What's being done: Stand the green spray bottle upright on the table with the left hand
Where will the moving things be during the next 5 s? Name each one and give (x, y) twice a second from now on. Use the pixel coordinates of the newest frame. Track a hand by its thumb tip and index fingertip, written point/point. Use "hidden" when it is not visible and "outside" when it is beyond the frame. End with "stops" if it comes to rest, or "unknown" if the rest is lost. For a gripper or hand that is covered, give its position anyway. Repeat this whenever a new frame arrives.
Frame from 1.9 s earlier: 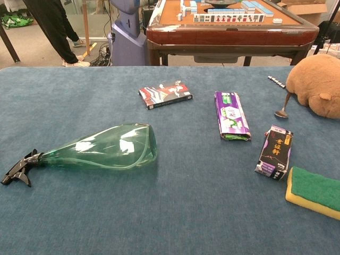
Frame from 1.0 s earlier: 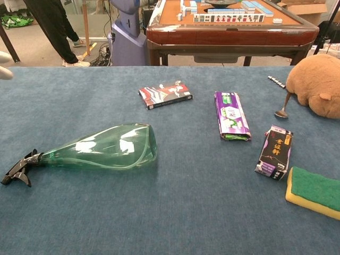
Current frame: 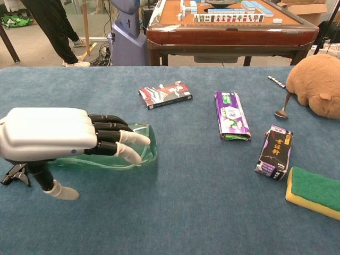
green spray bottle: (91, 152) (91, 152) (87, 142) (82, 127) (74, 119) (71, 117) (71, 117) (70, 117) (68, 119) (58, 125) (55, 128)
white five-fingered robot hand: (78, 196)/(140, 161) (101, 177)/(159, 155) (104, 148)/(153, 127) (100, 122)/(134, 98) (81, 105)/(104, 80) (68, 98)/(99, 73) (71, 97)/(104, 83) (92, 96)/(112, 87) (97, 91)/(106, 86) (73, 90)/(76, 89) (61, 95)/(74, 89)

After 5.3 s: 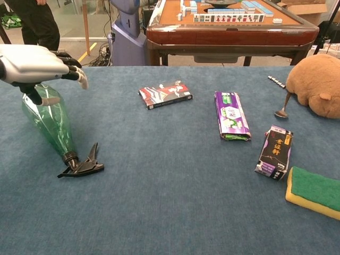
green spray bottle: (56, 127) (56, 127) (56, 127) (56, 127) (57, 125) (64, 115) (82, 85) (96, 79) (89, 81) (79, 82) (80, 83)
white five-fingered robot hand: (59, 100)/(86, 88) (35, 138)/(81, 113) (34, 146)/(79, 126) (46, 148)/(81, 133) (50, 143)/(76, 130) (59, 133)/(80, 112) (82, 98)/(94, 60) (95, 70)/(96, 45) (86, 75)/(85, 51) (74, 81)/(73, 50) (65, 82)/(65, 41)

